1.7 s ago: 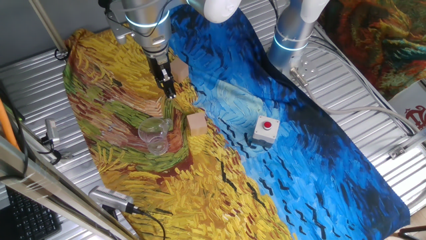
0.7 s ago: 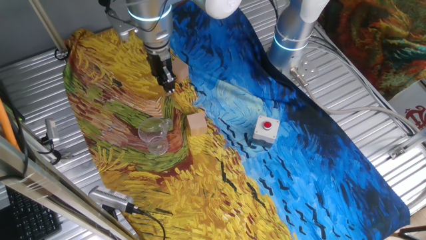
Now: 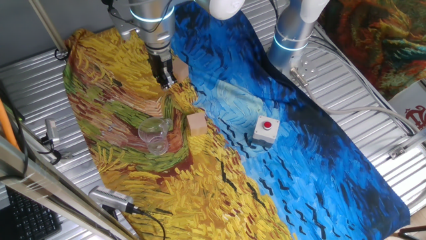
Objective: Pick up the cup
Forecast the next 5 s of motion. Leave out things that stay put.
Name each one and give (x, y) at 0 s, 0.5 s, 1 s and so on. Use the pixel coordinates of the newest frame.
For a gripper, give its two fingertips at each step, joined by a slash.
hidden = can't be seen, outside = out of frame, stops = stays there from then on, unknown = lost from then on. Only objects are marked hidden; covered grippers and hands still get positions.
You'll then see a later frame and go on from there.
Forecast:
gripper: (165, 90)/(165, 90) (164, 92)/(164, 92) (165, 92)/(164, 91) (167, 96)/(162, 88) (167, 100)/(157, 85) (165, 111)/(153, 89) (163, 116)/(150, 94) (162, 122)/(149, 100) (161, 126)/(146, 104) (161, 131)/(146, 109) (160, 134)/(143, 113)

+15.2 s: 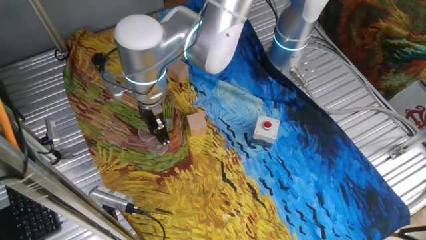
clear plastic cup: (155, 135) (155, 135) (155, 135) (154, 134) (154, 133) (154, 133) (154, 132) (154, 130) (154, 129) stops
gripper: (162, 143)/(148, 123) (162, 144)/(148, 124) (162, 143)/(148, 124) (162, 143)/(148, 123) (162, 143)/(148, 123) (161, 142)/(147, 122) (162, 140)/(147, 120) (162, 139)/(147, 119) (162, 137)/(148, 117) (162, 136)/(147, 115) (162, 133)/(147, 112)

